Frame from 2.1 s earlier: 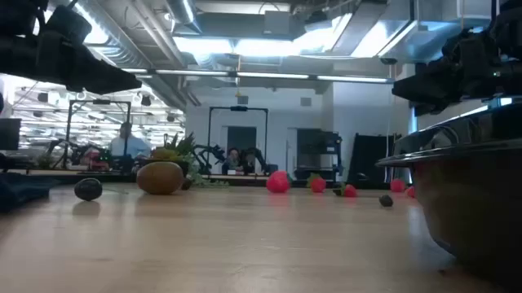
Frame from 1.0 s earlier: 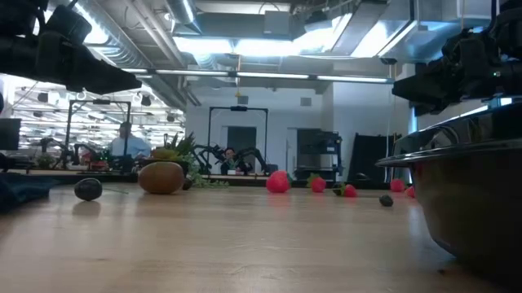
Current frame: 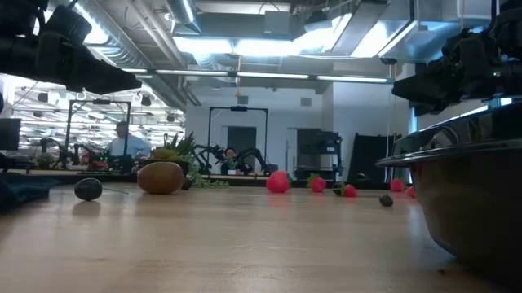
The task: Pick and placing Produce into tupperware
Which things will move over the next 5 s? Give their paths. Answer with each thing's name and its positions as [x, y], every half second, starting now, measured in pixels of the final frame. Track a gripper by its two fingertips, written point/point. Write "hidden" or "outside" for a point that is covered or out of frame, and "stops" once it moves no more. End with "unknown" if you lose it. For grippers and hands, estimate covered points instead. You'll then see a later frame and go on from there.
robot's left gripper: [142, 87]/[135, 83] [142, 87]/[135, 83] [142, 87]/[135, 83] [142, 87]/[135, 83] [142, 87]/[136, 82] [142, 84]/[137, 86] [142, 84]/[136, 84] [142, 84]/[136, 83] [144, 75]/[138, 73] stops
robot's right gripper: [393, 85]/[391, 91] [393, 85]/[391, 91] [393, 85]/[391, 91] [393, 85]/[391, 91] [393, 85]/[391, 91] [393, 88]/[391, 94] [393, 91]/[392, 98] [393, 88]/[391, 95] [396, 60]/[393, 68] [387, 46]/[383, 54] [381, 64]/[381, 73]

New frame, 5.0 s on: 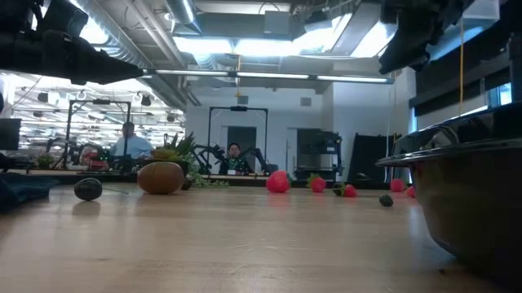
robot's right gripper: [381, 64]/[381, 73] [418, 94]/[415, 104] [471, 144]/[456, 150] [454, 153]/[433, 157] [450, 150]/[429, 155] [444, 148]/[419, 153] [454, 146]/[412, 155] [455, 147]/[412, 155] [475, 156]/[431, 161] [462, 158]/[425, 160] [476, 188]/[434, 184]

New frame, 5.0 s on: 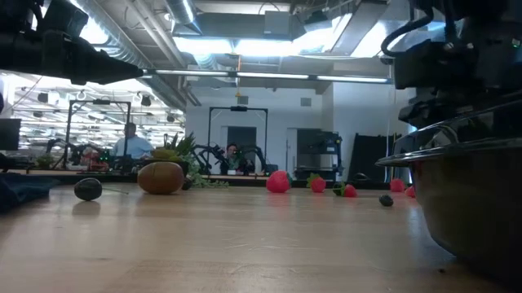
robot's right gripper: [476, 188]/[434, 184] [478, 204]/[436, 198] [484, 221]/[440, 211] [480, 223]/[448, 215] [470, 221]/[454, 216] [439, 146]/[426, 148] [416, 21]/[399, 38] [424, 3]/[408, 26] outside/[495, 21] outside/[488, 41] outside

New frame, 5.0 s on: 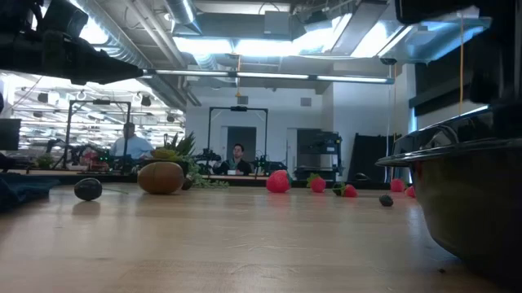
robot's right gripper: outside outside outside/[516, 121] [409, 54]/[415, 76] [347, 88]/[353, 98] [334, 102]/[335, 106] [336, 113]/[342, 112] [339, 128]/[351, 129] [343, 167]/[352, 164] [334, 181]/[345, 178] [335, 196]/[345, 192]

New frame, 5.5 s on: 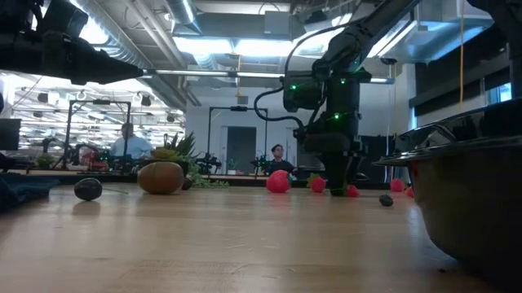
dark berry: [338, 189] [338, 183] [340, 149] [344, 112] hidden hidden hidden hidden hidden hidden hidden
robot's right gripper: [337, 196]/[343, 194] [339, 196]/[343, 194] [335, 155]/[339, 154] [365, 83]/[371, 90] [404, 35]/[413, 66] [492, 132]/[492, 150] [508, 130]/[504, 150] [507, 129]/[503, 150] [512, 119]/[505, 153] [517, 22]/[505, 96] [440, 10]/[460, 33]

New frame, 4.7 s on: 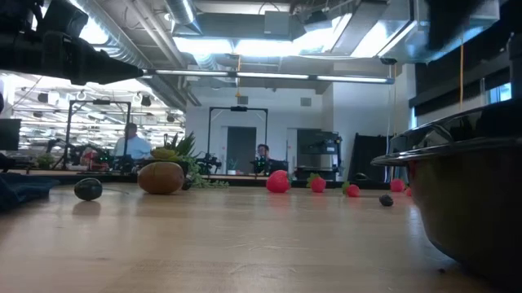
robot's right gripper: outside/[434, 45] [446, 17]/[467, 31] [471, 43]/[491, 57] [464, 143]/[486, 153] [454, 168]/[478, 181] [461, 205]/[482, 209] [457, 209]/[475, 211] [454, 209]/[470, 211] [454, 209]/[471, 211] [459, 210]/[473, 211] [466, 211]/[471, 212]

